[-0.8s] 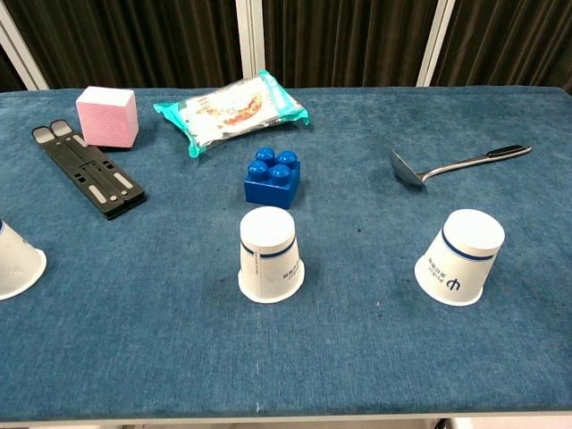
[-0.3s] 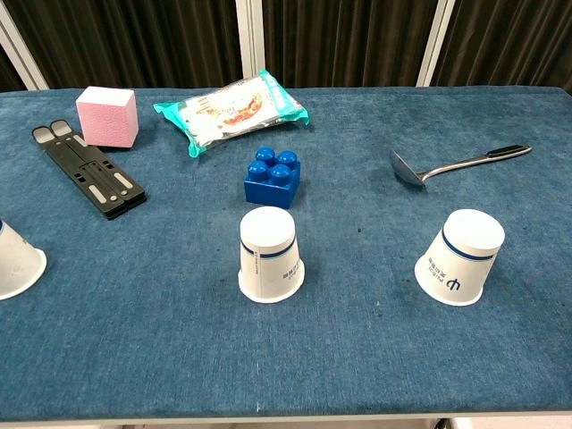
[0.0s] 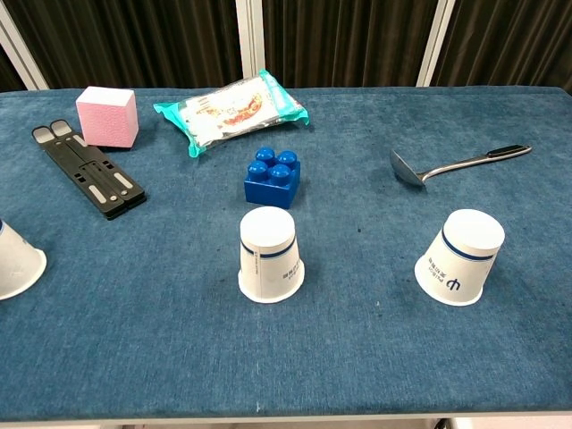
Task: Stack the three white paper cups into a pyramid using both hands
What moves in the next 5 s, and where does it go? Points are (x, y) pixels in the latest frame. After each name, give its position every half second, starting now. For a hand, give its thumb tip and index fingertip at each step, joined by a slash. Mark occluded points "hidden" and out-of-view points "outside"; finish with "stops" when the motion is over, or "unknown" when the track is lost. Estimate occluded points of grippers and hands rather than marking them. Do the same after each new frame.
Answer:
white paper cup with blue stripe: (9, 257) (9, 257) (12, 253) (34, 231) (153, 229) (206, 240) (207, 247) (207, 253) stops
white paper cup with blue stripe: (459, 257) (459, 257) (459, 257) (459, 257) (459, 257) (459, 257) (459, 257) (459, 257) (459, 257) (459, 257) (451, 235)
left robot hand: outside outside outside (0, 234)/(26, 185) (121, 233)/(160, 182) (180, 241)/(217, 196) (181, 252)/(222, 201) (180, 259)/(225, 202) (122, 224)/(165, 155) (57, 199)/(97, 124) (19, 198)/(48, 120)
right robot hand: outside outside outside outside outside outside outside outside (568, 267)/(489, 166) (527, 265)/(455, 190) (487, 242)/(426, 189)

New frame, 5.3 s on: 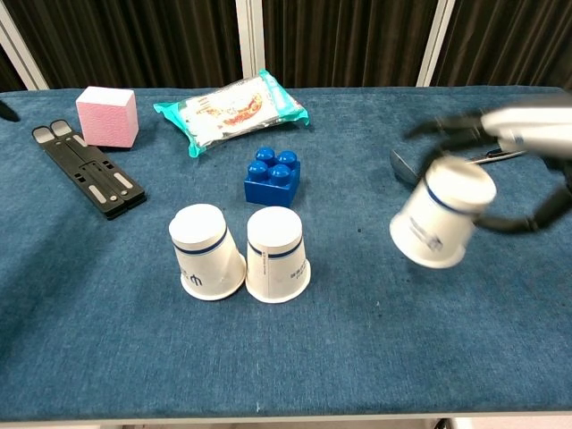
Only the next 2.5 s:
white paper cup with blue stripe: (442, 213) (290, 155) (218, 184) (214, 192) stops
right robot hand: (475, 222)/(421, 172) (321, 157)/(262, 100) (238, 185)/(179, 141) (239, 184)/(173, 143) (268, 145)/(190, 79) outside

